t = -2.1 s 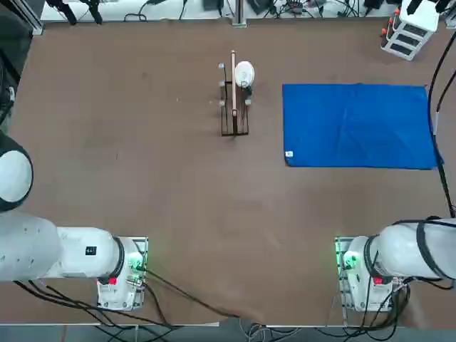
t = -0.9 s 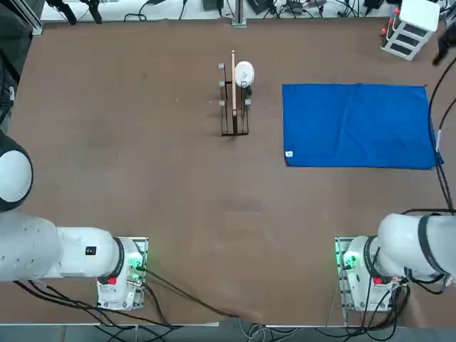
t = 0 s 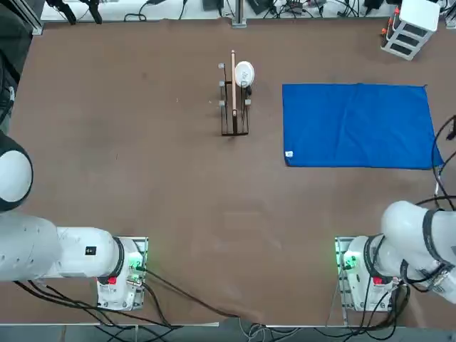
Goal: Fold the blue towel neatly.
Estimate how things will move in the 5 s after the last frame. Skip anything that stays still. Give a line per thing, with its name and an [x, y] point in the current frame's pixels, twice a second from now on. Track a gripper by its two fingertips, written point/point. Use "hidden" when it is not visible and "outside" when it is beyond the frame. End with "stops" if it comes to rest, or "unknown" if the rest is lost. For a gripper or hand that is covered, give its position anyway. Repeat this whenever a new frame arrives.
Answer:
blue towel: [358, 126] [358, 126] [358, 126] [358, 126] [358, 126] [358, 126] [358, 126] [355, 125] [346, 124] [339, 124] [335, 124]
right gripper: [448, 139]/[455, 154] [442, 148]/[454, 163] [437, 157]/[453, 172] [436, 158]/[448, 169] [435, 159]/[442, 166] [435, 160]/[437, 162] [436, 152]/[438, 155] [432, 123]/[434, 125] [409, 107]/[412, 109] [388, 94]/[391, 96] [370, 92]/[373, 93]

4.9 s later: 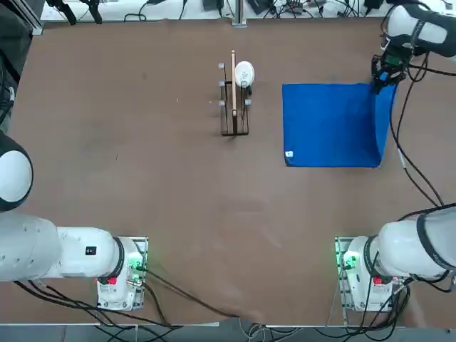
blue towel: [336, 124] [333, 124] [329, 123] [326, 124] [323, 124] stops
right gripper: [374, 92]/[377, 93] [358, 93]/[361, 93] [340, 99]/[343, 99] [328, 107]/[331, 107] [317, 115]/[320, 115] [309, 123]/[312, 123] [301, 132]/[304, 132] [294, 142]/[297, 142] [290, 150]/[293, 150] [287, 156]/[290, 155] [285, 159]/[288, 158]

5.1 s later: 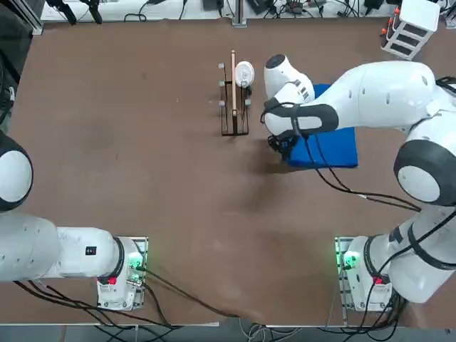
right gripper: [284, 160]/[287, 159] [278, 156]/[287, 154] [275, 137]/[293, 136] [286, 98]/[303, 104] [290, 84]/[302, 94] [289, 82]/[298, 94] [289, 84]/[297, 96] [289, 86]/[297, 98] [289, 88]/[296, 99] stops

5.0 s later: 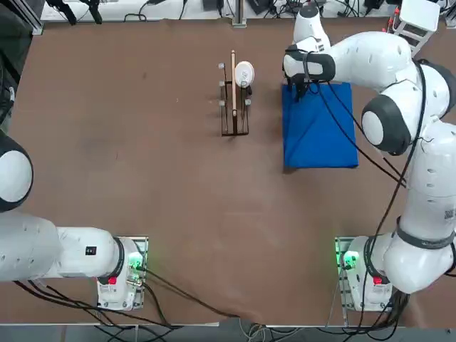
right gripper: [289, 91]/[296, 102] [291, 95]/[294, 100] [291, 96]/[294, 98] [291, 93]/[293, 95] [290, 87]/[292, 89] [285, 87]/[287, 89] [281, 85]/[284, 87] [280, 84]/[282, 86] [278, 83]/[280, 85] [276, 83]/[279, 85] [276, 79]/[283, 84]

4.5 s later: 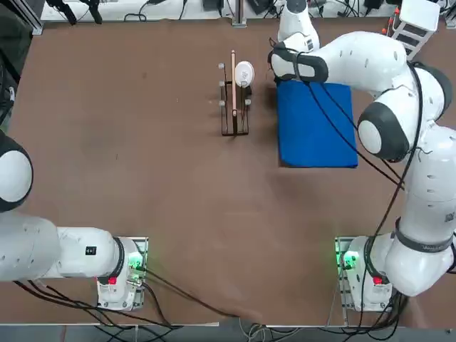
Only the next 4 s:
right gripper: [276, 83]/[279, 85] [276, 79]/[283, 84] [276, 74]/[287, 82] [280, 65]/[296, 74] [309, 42]/[328, 46] [352, 24]/[375, 24] [381, 17]/[407, 16] [392, 20]/[419, 21] [403, 23]/[430, 25]

